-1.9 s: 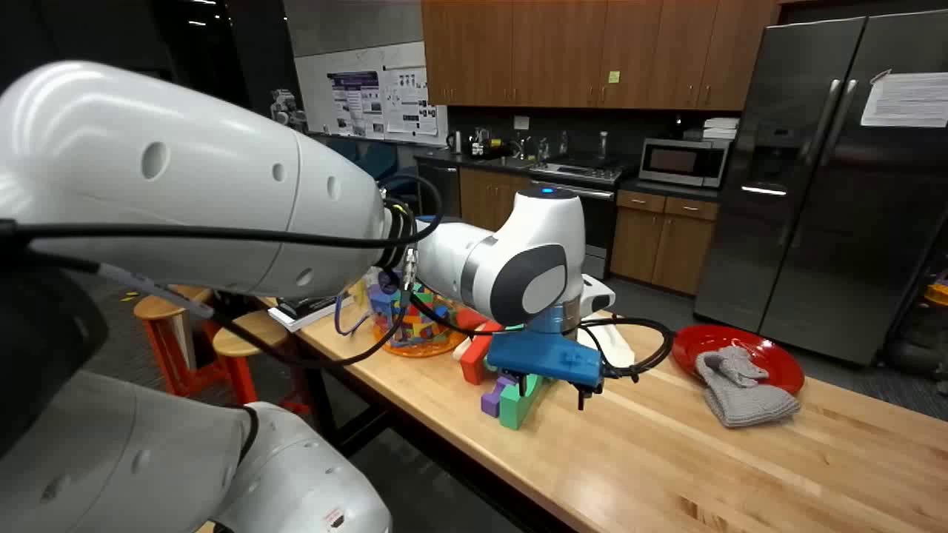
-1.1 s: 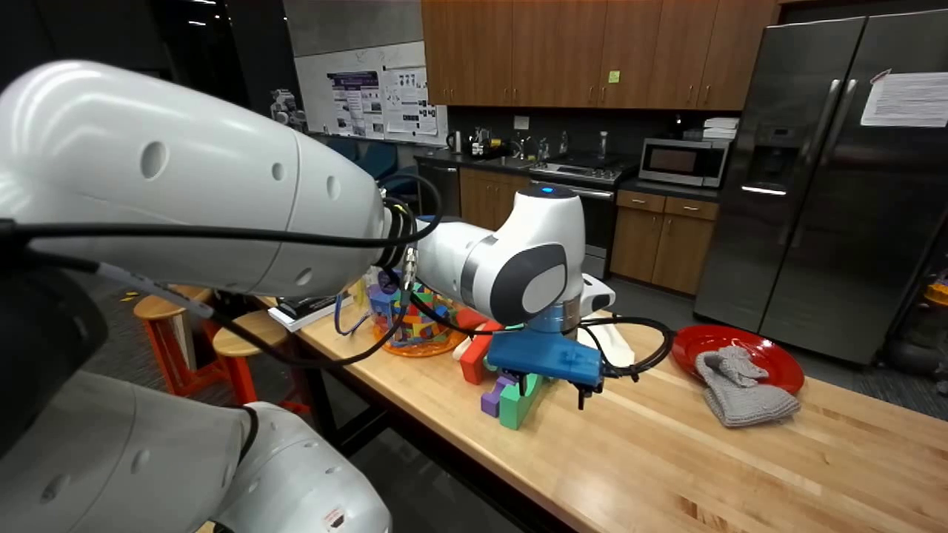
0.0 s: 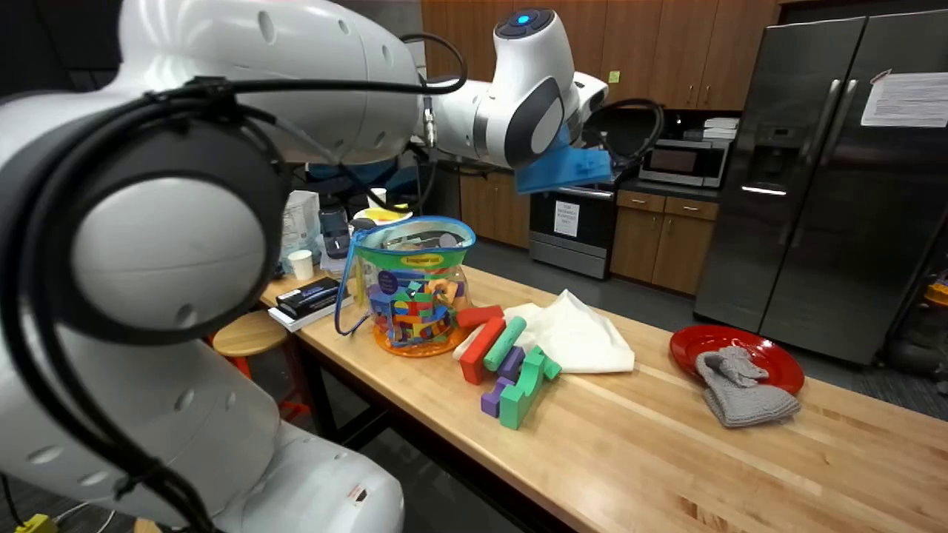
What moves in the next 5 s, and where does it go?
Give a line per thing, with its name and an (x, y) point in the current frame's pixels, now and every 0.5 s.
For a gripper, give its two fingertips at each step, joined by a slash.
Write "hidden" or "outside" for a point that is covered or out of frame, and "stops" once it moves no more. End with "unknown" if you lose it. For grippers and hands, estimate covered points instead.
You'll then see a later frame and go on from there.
gripper: (595, 189)/(550, 196) (564, 141)/(524, 151) (515, 114)/(480, 126) (478, 115)/(444, 122) (450, 138)/(415, 136) (446, 167)/(413, 162) (450, 171)/(417, 166) (458, 188)/(425, 187) (451, 199)/(422, 202) (431, 210)/(404, 213) (437, 218)/(410, 223)

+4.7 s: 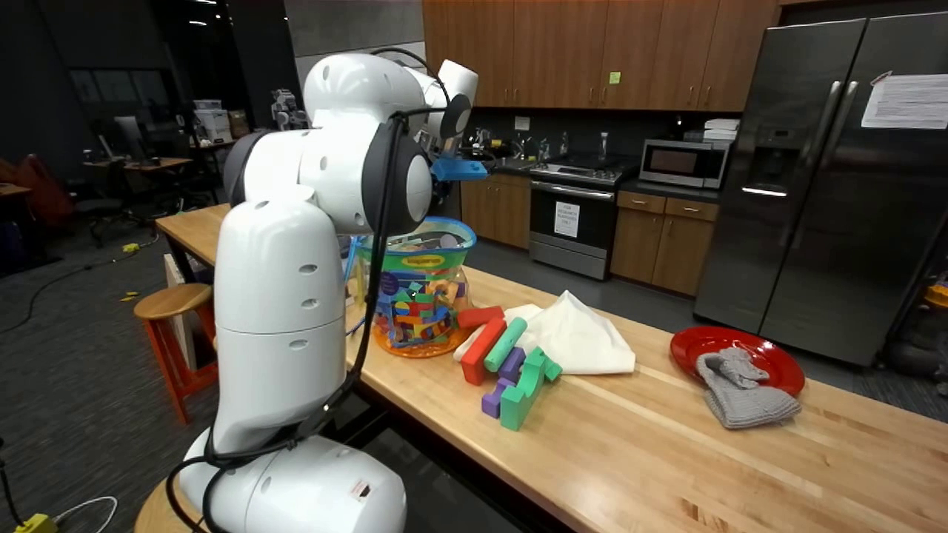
gripper: (431, 213)/(404, 216) (444, 223)/(418, 232) (446, 243)/(421, 253) (444, 245)/(419, 254) (435, 250)/(411, 259) (425, 255)/(402, 265) (419, 262)/(396, 273) (423, 272)/(401, 285) (419, 278)/(400, 290) (418, 280)/(404, 289) (425, 272)/(413, 279)

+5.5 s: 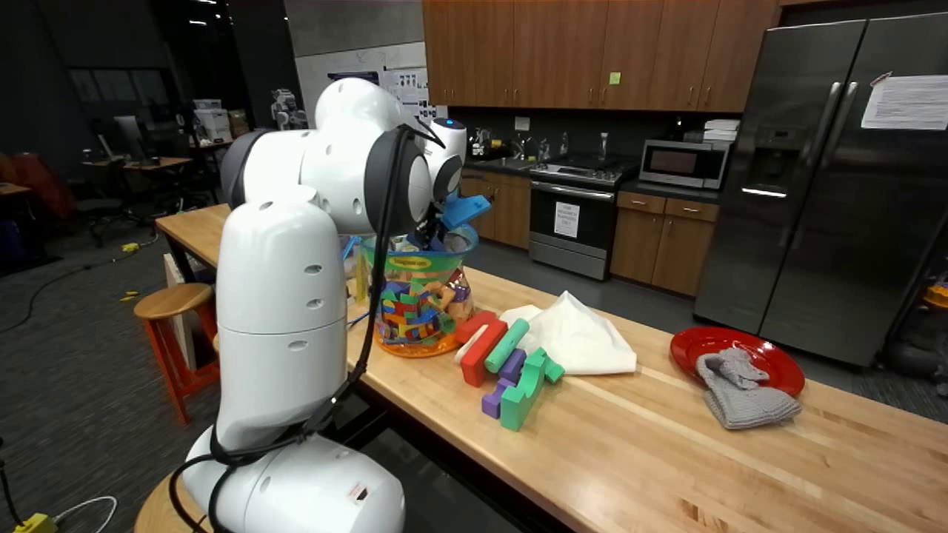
gripper: (439, 245)/(427, 252) (449, 219)/(437, 226) (461, 193)/(449, 201) (470, 185)/(454, 197) (468, 191)/(446, 206) (460, 209)/(436, 222) (440, 230)/(417, 241) (441, 266)/(418, 277) (454, 259)/(433, 275) (455, 257)/(435, 275) (440, 258)/(417, 272)

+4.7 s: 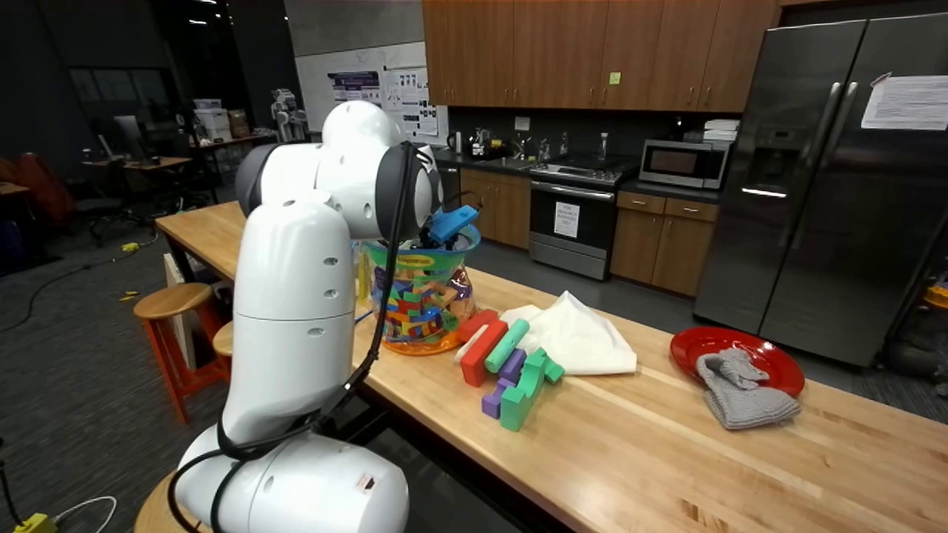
blue foam block: hidden hidden hidden hidden hidden hidden (437, 272) (446, 250) (454, 221) (467, 207) hidden
gripper: (450, 258)/(429, 274) (441, 258)/(417, 271) (458, 253)/(437, 269) (455, 259)/(434, 275) (450, 269)/(434, 280) (447, 272)/(439, 278) (450, 268)/(443, 273) (461, 239)/(455, 244) (466, 199)/(460, 205) (473, 177)/(466, 183) (519, 158)/(512, 165)

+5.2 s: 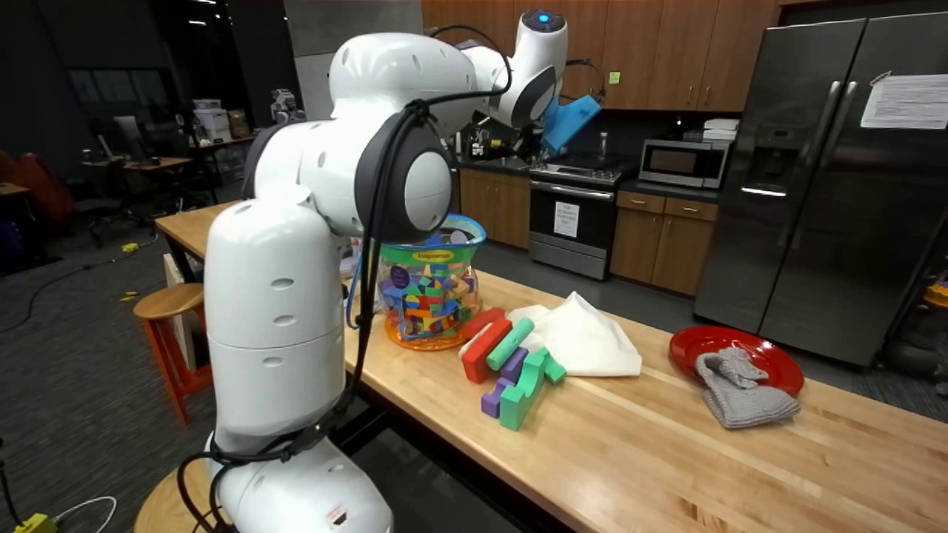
gripper: (535, 157)/(528, 164) (559, 156)/(545, 169) (558, 156)/(544, 169) (558, 156)/(544, 169) (558, 156)/(544, 169) (558, 156)/(544, 169) (558, 156)/(543, 170) (547, 135)/(525, 160) (503, 143)/(484, 166) (464, 158)/(448, 180) (432, 191)/(416, 208)

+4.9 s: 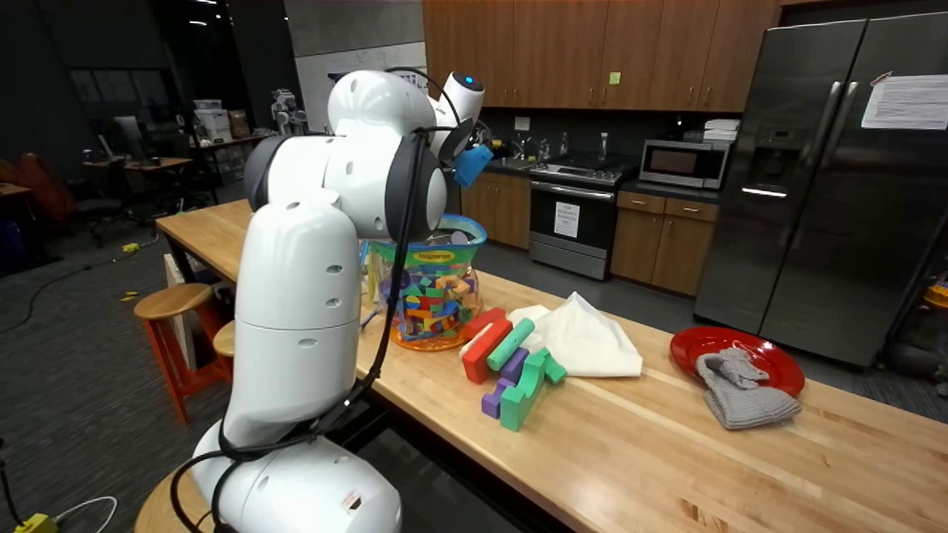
gripper: (436, 185)/(420, 203) (417, 218)/(399, 233) (432, 234)/(411, 249) (428, 243)/(407, 257) (431, 241)/(411, 256) (441, 228)/(422, 244) (426, 229)/(409, 245) (417, 236)/(402, 252) (416, 244)/(401, 259) (426, 249)/(412, 265) (429, 248)/(415, 265)

